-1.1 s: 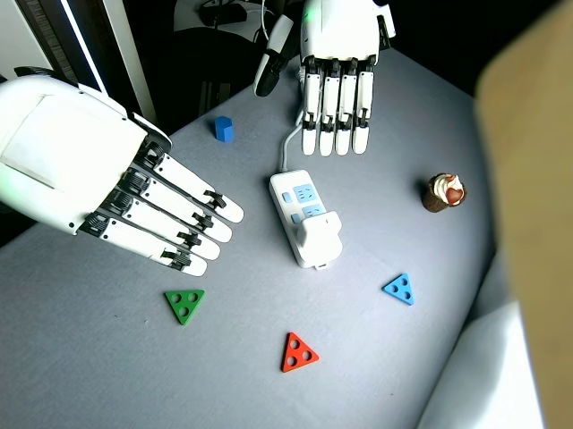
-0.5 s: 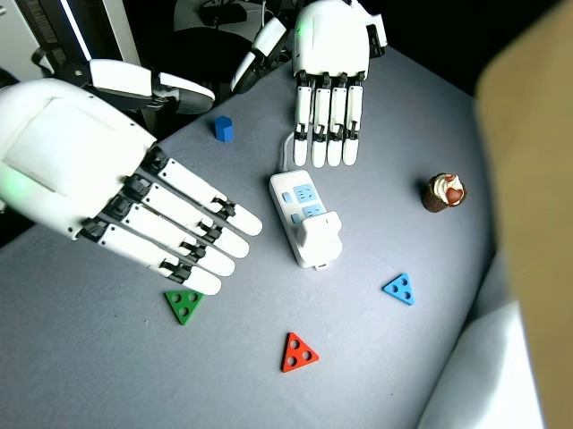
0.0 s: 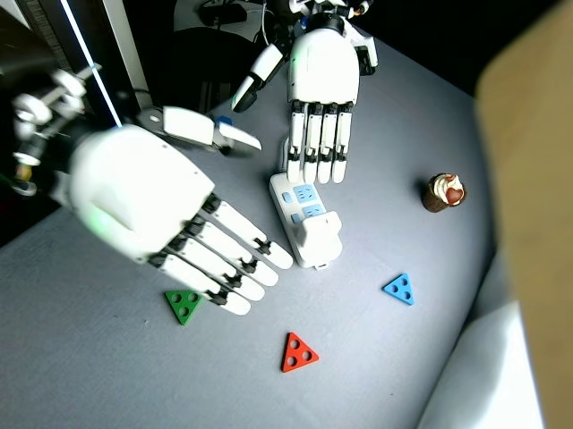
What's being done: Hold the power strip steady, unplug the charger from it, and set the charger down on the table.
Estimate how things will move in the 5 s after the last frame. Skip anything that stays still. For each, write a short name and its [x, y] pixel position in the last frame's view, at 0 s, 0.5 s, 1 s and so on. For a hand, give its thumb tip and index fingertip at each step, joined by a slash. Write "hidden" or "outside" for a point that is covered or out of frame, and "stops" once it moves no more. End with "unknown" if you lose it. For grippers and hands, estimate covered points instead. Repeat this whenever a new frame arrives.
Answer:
white charger: [320, 231] [320, 231] [320, 231] [320, 231] [320, 231] hidden hidden hidden hidden hidden [295, 220]
left robot hand: [258, 148]/[289, 264] [274, 183]/[316, 262] [283, 206]/[330, 262] [295, 221]/[341, 269] [307, 224]/[358, 263] [311, 225]/[362, 259] [308, 227]/[353, 255] [304, 228]/[338, 244] [306, 227]/[338, 238] [304, 221]/[340, 230] [278, 219]/[318, 221]
right robot hand: [236, 109]/[293, 181] [232, 125]/[285, 192] [224, 136]/[276, 196] [218, 139]/[272, 196] stops

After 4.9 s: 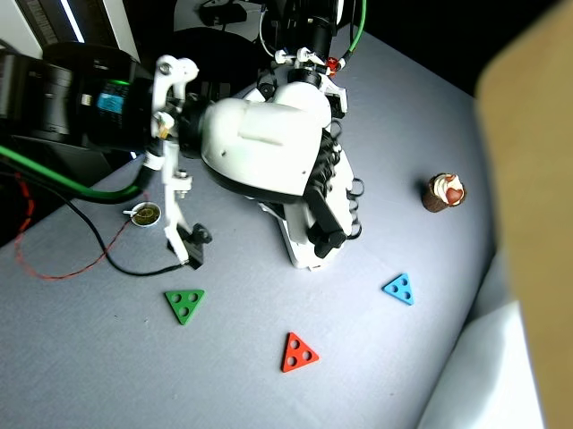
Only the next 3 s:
white charger: [301, 219] [274, 222] [266, 239] [258, 257] [252, 273] stops
left robot hand: [283, 217]/[323, 222] [256, 228]/[296, 219] [242, 227]/[294, 218] [228, 225]/[292, 217] [201, 203]/[273, 207] [167, 185]/[234, 181] [156, 183]/[223, 196]
right robot hand: [218, 139]/[272, 195] [218, 139]/[271, 195] [218, 139]/[271, 194] [218, 139]/[270, 194] [219, 137]/[269, 196] [221, 132]/[273, 203] [227, 119]/[288, 197]

